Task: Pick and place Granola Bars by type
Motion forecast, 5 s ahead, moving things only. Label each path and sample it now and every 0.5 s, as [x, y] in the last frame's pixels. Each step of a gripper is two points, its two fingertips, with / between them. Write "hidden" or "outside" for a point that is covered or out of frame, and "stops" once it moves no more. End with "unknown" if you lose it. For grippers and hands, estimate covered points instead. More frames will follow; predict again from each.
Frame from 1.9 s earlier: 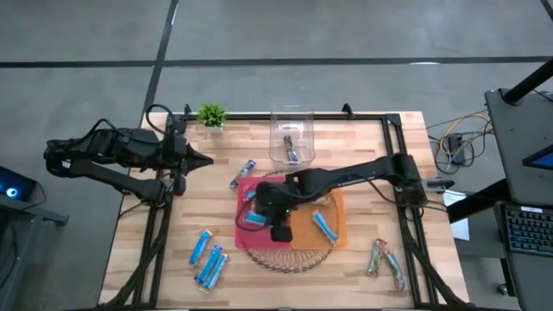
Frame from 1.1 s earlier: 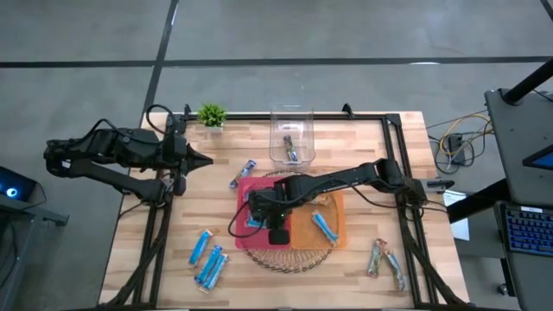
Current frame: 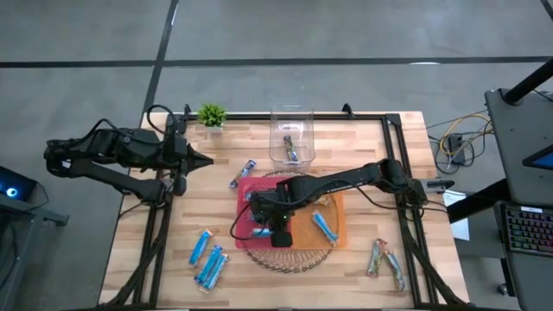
robot's left gripper: [213, 162]/[213, 162] [217, 172]/[217, 172] [214, 183]/[214, 183] [214, 159]/[214, 159] [221, 137]/[222, 137] [226, 139]/[234, 144] [236, 149]/[246, 156] [243, 155]/[253, 163] [244, 157]/[253, 164] [241, 161]/[250, 169] [245, 163]/[254, 170]
robot's right gripper: [270, 230]/[270, 228] [283, 220]/[283, 220] [318, 183]/[318, 183] [322, 184]/[322, 184] [326, 188]/[326, 188] [335, 186]/[335, 186] [339, 184]/[339, 184] stops

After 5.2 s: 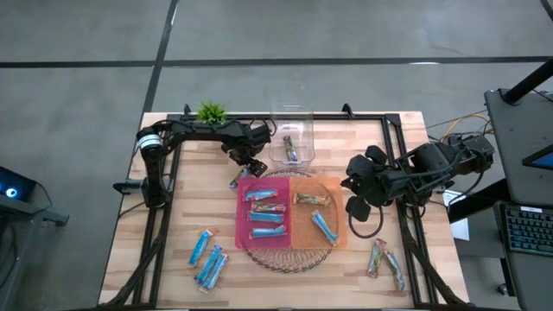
dark blue and silver granola bar: [243, 174] [243, 174] [243, 174] [243, 175] [255, 159] [266, 144] [277, 132] [284, 130] [286, 129] [284, 130] [282, 135]
robot's left gripper: [244, 164]/[253, 171] [245, 166]/[251, 171] [247, 168]/[249, 170] [247, 169]/[249, 170] [250, 160]/[252, 162] [266, 132]/[268, 134] [281, 123]/[283, 124] [290, 122]/[292, 122] [284, 116]/[286, 115] [282, 122]/[285, 122] [279, 130]/[282, 130]

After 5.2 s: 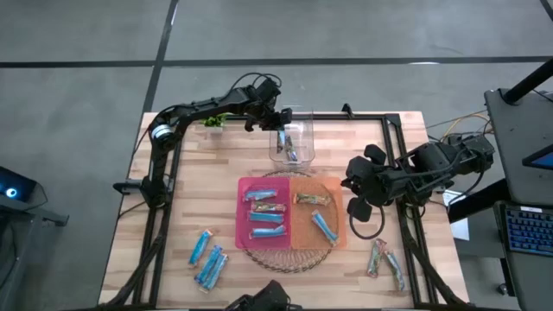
robot's left gripper: [280, 130]/[282, 129] [281, 130]/[283, 130] [279, 131]/[284, 130] [279, 132]/[285, 131] [283, 129]/[283, 129] [283, 127]/[283, 127] [268, 168]/[268, 168] [262, 170]/[262, 170] stops
robot's right gripper: [342, 183]/[342, 183] [342, 183]/[342, 183] [342, 183]/[342, 183] [342, 183]/[342, 183] [342, 183]/[342, 183] [342, 184]/[342, 184] [349, 202]/[349, 202] [382, 246]/[382, 246] [402, 263]/[401, 261] [399, 268]/[387, 252] [393, 270]/[382, 256]

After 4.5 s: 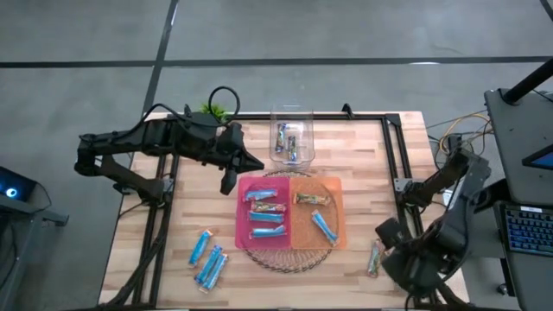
green and brown granola bar: [376, 258] [376, 258] [376, 258] [376, 258] [376, 258] [376, 258] [375, 257] [369, 257] [362, 257] [355, 257] [326, 227]
robot's right gripper: [399, 268]/[387, 252] [393, 270]/[382, 256] [392, 261]/[380, 250] [386, 258]/[374, 250] [383, 258]/[371, 250] [381, 257]/[370, 249] [379, 256]/[373, 252] [378, 255]/[375, 253] [381, 263]/[379, 261] [358, 259]/[357, 256] [321, 224]/[321, 221]

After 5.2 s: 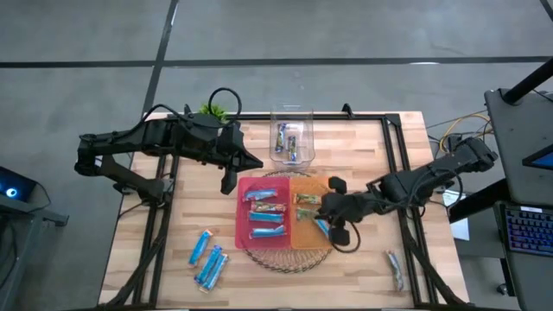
green and brown granola bar: [314, 215] [307, 205] [296, 179] [287, 174] [277, 169] [270, 175] [266, 188] [263, 196] stops
robot's left gripper: [262, 164]/[262, 164] [245, 150]/[245, 150] [229, 148]/[229, 148] [223, 144]/[223, 144] stops
robot's right gripper: [315, 217]/[315, 215] [307, 208]/[307, 205] [297, 183]/[297, 181] [295, 156]/[296, 153] [285, 169]/[286, 167] [275, 182]/[276, 180] [271, 194]/[271, 191] [267, 199]/[267, 196] stops

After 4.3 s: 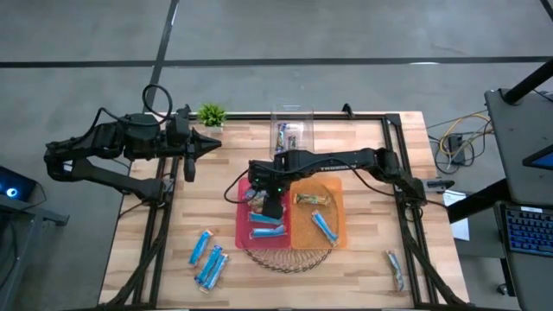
robot's left gripper: [221, 143]/[221, 143] [221, 143]/[221, 143] [221, 143]/[221, 143] [221, 144]/[221, 144] [221, 144]/[221, 144] [222, 144]/[222, 144] [229, 150]/[229, 150] [235, 153]/[238, 160] [229, 160]/[233, 172] [212, 195]/[216, 207] [202, 226]/[210, 238]
robot's right gripper: [268, 204]/[269, 196] [268, 204]/[269, 196] [269, 203]/[269, 203] [271, 203]/[271, 203] [285, 190]/[285, 190] [319, 182]/[319, 182] [348, 177]/[348, 177] stops

